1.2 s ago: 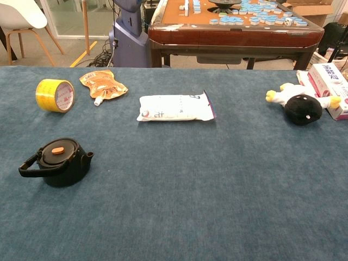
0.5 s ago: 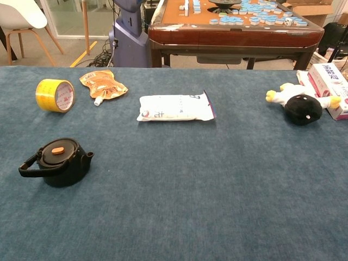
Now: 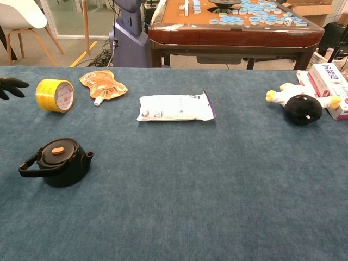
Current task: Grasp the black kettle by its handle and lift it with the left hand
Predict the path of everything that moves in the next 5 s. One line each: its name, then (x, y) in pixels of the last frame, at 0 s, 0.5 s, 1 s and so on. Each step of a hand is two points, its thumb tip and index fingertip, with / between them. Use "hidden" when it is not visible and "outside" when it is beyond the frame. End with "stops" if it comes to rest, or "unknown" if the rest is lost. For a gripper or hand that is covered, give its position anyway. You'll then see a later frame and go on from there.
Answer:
black kettle: (60, 163) (60, 163) (60, 163) (61, 160) (69, 149) (76, 141) stops
left robot hand: (0, 152)/(28, 85) (23, 160)/(59, 102) (26, 175)/(72, 115) (33, 175)/(78, 117) (38, 159)/(75, 106) (38, 143)/(70, 92) (29, 155)/(59, 123) (39, 167)/(66, 138) (41, 168)/(64, 145) (39, 164)/(59, 143) (35, 168)/(52, 145)

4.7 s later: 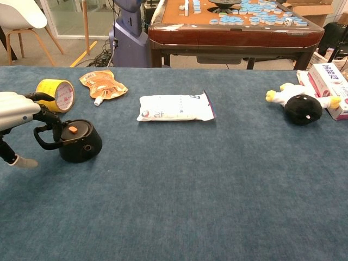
black kettle: (74, 141) (74, 141) (71, 143) (70, 146) (67, 149) (65, 152) (56, 162) (49, 140) (42, 135) (41, 134) (38, 136)
left robot hand: (38, 164)/(57, 142) (33, 170)/(49, 146) (38, 176)/(48, 158) (35, 185)/(37, 168) (44, 188)/(28, 169) (69, 175)/(27, 156) (77, 144)/(29, 134) (65, 105)/(15, 106) (56, 102)/(13, 103) (54, 104)/(12, 103) (52, 109)/(11, 105)

